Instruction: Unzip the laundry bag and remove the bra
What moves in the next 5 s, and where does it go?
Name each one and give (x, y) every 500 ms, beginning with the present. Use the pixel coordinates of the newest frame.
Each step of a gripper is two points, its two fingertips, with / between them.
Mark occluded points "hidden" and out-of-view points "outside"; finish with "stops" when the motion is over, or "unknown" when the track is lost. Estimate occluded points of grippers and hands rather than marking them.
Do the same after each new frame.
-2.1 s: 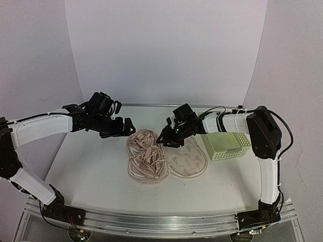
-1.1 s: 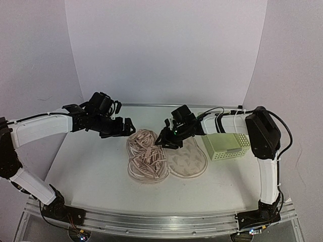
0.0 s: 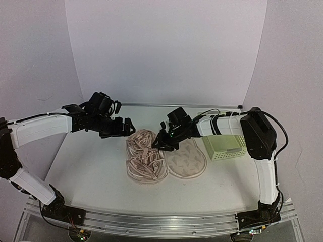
pink satin bra: (145, 155) (143, 156) (143, 156) (145, 155) (144, 156) (144, 157) (144, 157) (144, 155) (146, 146) (162, 121) (183, 102)
robot's left gripper: (116, 133)/(134, 131) (116, 134)/(134, 131) (116, 134)/(134, 131) (116, 133)/(134, 131) (116, 134)/(134, 132) (115, 134)/(134, 133) (115, 134)/(134, 133) (115, 134)/(134, 133) (115, 134)/(133, 132) (107, 120)/(126, 118) (96, 109)/(117, 107)
robot's right gripper: (152, 147)/(158, 149) (152, 148)/(152, 148) (153, 148)/(153, 148) (156, 143)/(156, 143) (154, 149)/(157, 151) (149, 145)/(156, 149) (145, 141)/(151, 145) (149, 148)/(150, 149) (151, 137)/(151, 137) (157, 121)/(157, 121) (186, 96)/(186, 96)

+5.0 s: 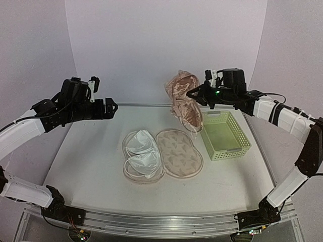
pink satin bra: (185, 100) (209, 98) (220, 107) (221, 123) (221, 133) (222, 136) stops
robot's left gripper: (96, 109)/(117, 107) (96, 108)/(116, 107) (96, 108)/(116, 107) (96, 108)/(116, 107) (95, 108)/(116, 107) (95, 108)/(115, 107) (95, 108)/(115, 107) (95, 108)/(116, 107) (95, 110)/(116, 110) (97, 115)/(118, 114) (106, 134)/(126, 134)
robot's right gripper: (188, 94)/(188, 94) (216, 87)/(216, 87) (227, 97)/(227, 97) (223, 115)/(223, 115) (221, 130)/(221, 130) (220, 130)/(224, 134) (229, 123)/(237, 127) (226, 111)/(234, 115) (189, 119)/(197, 123) (162, 136)/(171, 141) (152, 143)/(161, 148)

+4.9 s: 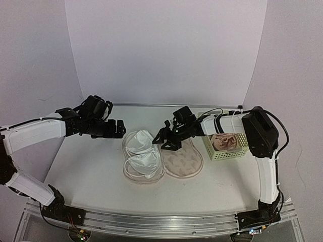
white satin bra: (143, 154) (143, 154) (143, 154) (144, 155) (147, 155) (149, 155) (148, 155) (148, 155) (147, 155) (149, 153) (161, 138)
robot's left gripper: (105, 132)/(125, 131) (112, 142)/(131, 141) (115, 147)/(133, 146) (116, 147)/(133, 146) (116, 148)/(134, 146) (116, 148)/(134, 147) (116, 148)/(133, 147) (116, 148)/(133, 147) (116, 148)/(133, 147) (114, 147)/(132, 146) (108, 134)/(127, 133)
robot's right gripper: (153, 143)/(162, 148) (148, 144)/(156, 149) (148, 146)/(152, 149) (150, 149)/(150, 149) (157, 148)/(158, 148) (155, 148)/(161, 152) (150, 147)/(156, 152) (149, 148)/(153, 151) (151, 151)/(151, 151) (151, 148)/(151, 149) (162, 131)/(162, 131)

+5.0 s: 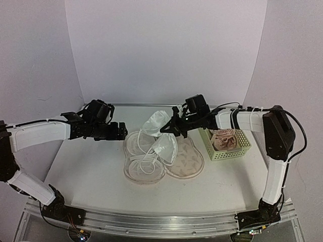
white satin bra: (160, 138) (183, 114) (211, 89) (234, 68) (243, 82) (237, 99) (226, 117) (220, 127) (222, 130) stops
robot's right gripper: (162, 131)/(162, 131) (185, 103)/(185, 104) (211, 76)/(211, 77) (237, 53)/(237, 53) (245, 69)/(245, 69) (239, 93)/(239, 93) (228, 111)/(229, 111) (222, 120)/(222, 121) (224, 125)/(229, 129) (237, 115)/(245, 120) (234, 110)/(238, 112)

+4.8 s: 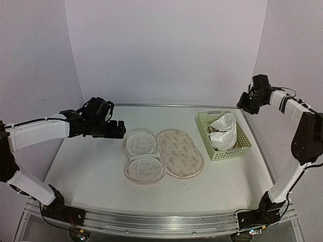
robot's right gripper: (238, 106)/(243, 109) (232, 120)/(233, 121) (225, 132)/(226, 132) (223, 130)/(223, 130) (222, 105)/(226, 106) (198, 106)/(205, 107) (185, 132)/(193, 132) (187, 141)/(195, 141) (190, 145)/(197, 145) (193, 145)/(193, 145) (192, 141)/(192, 141)

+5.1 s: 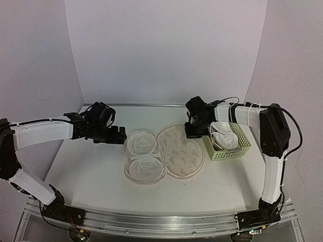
beige patterned mesh laundry bag: (164, 155) (161, 150) (156, 150) (153, 151) (151, 153) (150, 155) (151, 155) (153, 155) (159, 154) stops
robot's left gripper: (107, 138)/(126, 138) (110, 146)/(128, 147) (113, 151)/(120, 152) (118, 162)/(118, 162) (123, 161)/(123, 161) (128, 162)/(128, 162) (130, 162)/(130, 162) (132, 160)/(133, 160) (142, 154)/(142, 154) (137, 151)/(142, 152) (114, 127)/(133, 128)
robot's right gripper: (190, 137)/(190, 137) (174, 122)/(174, 122) (160, 124)/(160, 124) (154, 126)/(154, 126) (145, 130)/(145, 130) (139, 140)/(139, 140) (135, 141)/(140, 146) (153, 138)/(160, 143) (185, 122)/(196, 126) (196, 123)/(213, 125) (214, 123)/(233, 123)

